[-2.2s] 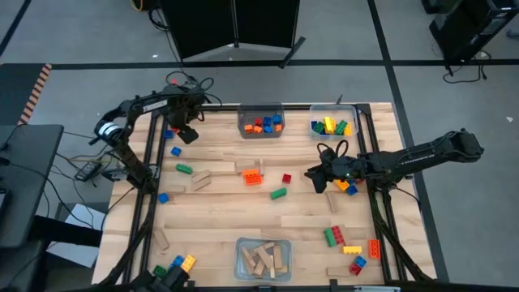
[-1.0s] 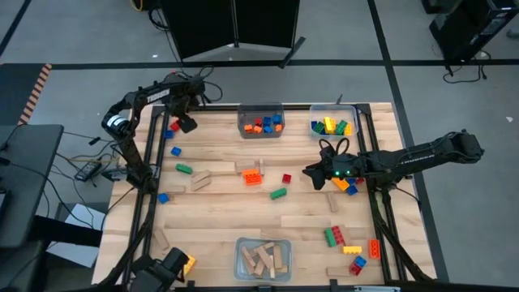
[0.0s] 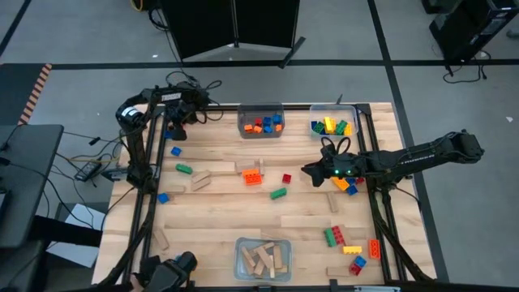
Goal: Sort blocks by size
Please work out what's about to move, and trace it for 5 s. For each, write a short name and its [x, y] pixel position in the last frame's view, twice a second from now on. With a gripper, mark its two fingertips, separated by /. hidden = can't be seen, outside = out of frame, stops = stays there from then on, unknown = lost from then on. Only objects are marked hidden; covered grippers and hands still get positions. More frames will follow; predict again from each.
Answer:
robot's left gripper: [167, 124]/[168, 132] [165, 128]/[166, 136] [170, 131]/[172, 140] [170, 131]/[171, 136] [167, 129]/[168, 133] [179, 127]/[182, 131] [235, 110]/[238, 115] [254, 114]/[256, 119] [248, 107]/[251, 115] [250, 102]/[253, 111] [238, 108]/[244, 115]

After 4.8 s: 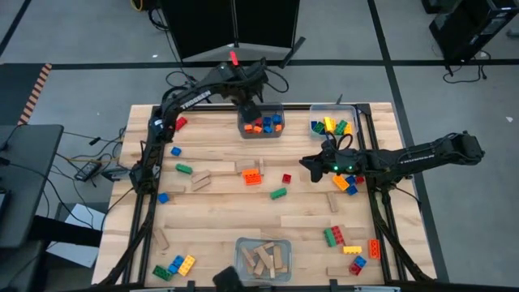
long yellow brick: [187, 264] [187, 264] [187, 264] [187, 264] [187, 264] [187, 264] [187, 266] [189, 258] [204, 211] [235, 154] [267, 117]
robot's left gripper: [242, 100]/[247, 108] [225, 129]/[232, 136] [194, 194]/[203, 198] [199, 229]/[208, 234] [194, 236]/[207, 244] [191, 249]/[203, 259] [184, 258]/[196, 267] [184, 264]/[192, 270] [202, 229]/[209, 232] [230, 154]/[237, 156] [266, 112]/[270, 112]
robot's right gripper: [299, 161]/[302, 158] [299, 175]/[301, 170] [299, 178]/[301, 173] [300, 179]/[301, 173] [300, 180]/[302, 174] [300, 180]/[302, 174] [300, 180]/[302, 174] [300, 180]/[302, 174] [300, 179]/[301, 174] [296, 167]/[297, 161] [300, 135]/[306, 129]

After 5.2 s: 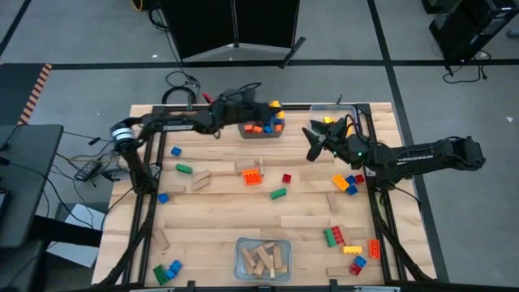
long yellow brick: [277, 109] [304, 107] [311, 110] [313, 114] [314, 113] [319, 112] [329, 112] hidden hidden [333, 123] [331, 124]
robot's left gripper: [279, 109]/[282, 109] [309, 106]/[312, 107] [311, 106]/[314, 107] [314, 113]/[317, 114] [312, 109]/[316, 110] [303, 84]/[308, 87] [294, 85]/[298, 90] [276, 81]/[282, 88] [244, 82]/[251, 89] [227, 115]/[236, 120] [226, 153]/[235, 158]
robot's right gripper: [302, 128]/[310, 120] [305, 119]/[316, 110] [305, 117]/[315, 109] [307, 115]/[313, 110] [307, 116]/[312, 112] [313, 112]/[318, 109] [326, 117]/[331, 116] [328, 127]/[333, 127] [329, 123]/[337, 122] [323, 131]/[332, 129] [315, 142]/[322, 138]

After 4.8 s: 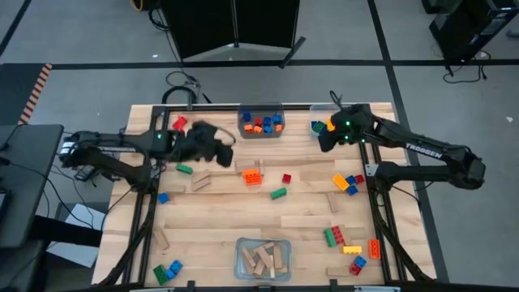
long green brick: [278, 193] [278, 193] [278, 193] [278, 193] [278, 193] [278, 193] [278, 193] [282, 161] [286, 132] [288, 117] [291, 114]
robot's left gripper: [223, 140]/[231, 145] [240, 168]/[247, 176] [265, 183]/[270, 193] [278, 185]/[282, 195] [274, 188]/[277, 198] [276, 189]/[279, 198] [278, 193]/[279, 197] [282, 163]/[284, 167] [285, 133]/[288, 137] [289, 118]/[291, 121] [291, 114]/[293, 118]
robot's right gripper: [317, 138]/[325, 135] [313, 150]/[319, 145] [315, 165]/[320, 159] [315, 171]/[321, 165] [315, 173]/[321, 166] [315, 172]/[320, 166] [315, 171]/[320, 165] [308, 169]/[313, 162] [305, 155]/[312, 149] [303, 136]/[310, 132] [298, 130]/[305, 123]

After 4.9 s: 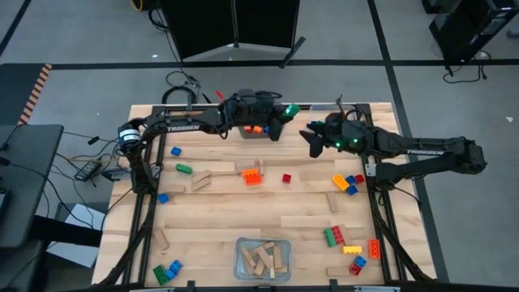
long green brick: [290, 112] [296, 121] [298, 124] [299, 121] [306, 114] [323, 116] [332, 121] [332, 126] hidden hidden [332, 127]
robot's left gripper: [291, 114]/[293, 117] [296, 123]/[297, 126] [299, 127]/[299, 131] [298, 122]/[299, 130] [288, 100]/[290, 110] [278, 93]/[282, 102] [276, 89]/[281, 99] [277, 95]/[281, 107] [271, 98]/[276, 110] [251, 95]/[259, 105] [248, 114]/[257, 123]
robot's right gripper: [299, 131]/[306, 125] [297, 125]/[304, 116] [296, 125]/[299, 118] [295, 125]/[297, 121] [300, 112]/[303, 109] [326, 107]/[330, 107] [322, 120]/[328, 120] [322, 118]/[330, 118] [316, 134]/[321, 133] [308, 139]/[312, 134] [337, 170]/[341, 160]

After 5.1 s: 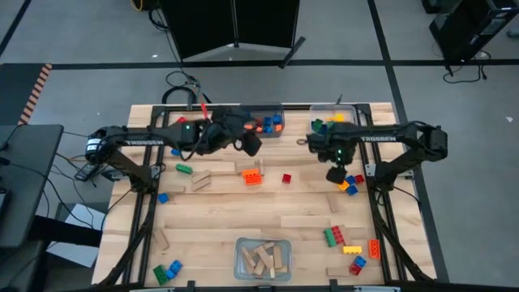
small red block: [359, 178] [359, 178] [359, 178] [359, 178] [360, 177] [361, 176] hidden hidden hidden hidden [264, 127]
small blue block: [351, 190] [351, 190] hidden [350, 198] [350, 201] stops
robot's left gripper: [247, 116]/[257, 125] [250, 127]/[261, 134] [260, 137]/[271, 145] [262, 138]/[273, 146] [262, 138]/[273, 146] [256, 134]/[266, 144] [235, 142]/[244, 153] [214, 155]/[219, 167] [200, 151]/[204, 164] stops
robot's right gripper: [341, 175]/[346, 164] [353, 184]/[359, 169] [358, 187]/[361, 173] [358, 186]/[360, 172] [359, 186]/[360, 176] [361, 181]/[363, 174] [347, 173]/[352, 166] [275, 134]/[281, 130] [257, 118]/[264, 114] [260, 119]/[268, 117] [262, 121]/[270, 118]

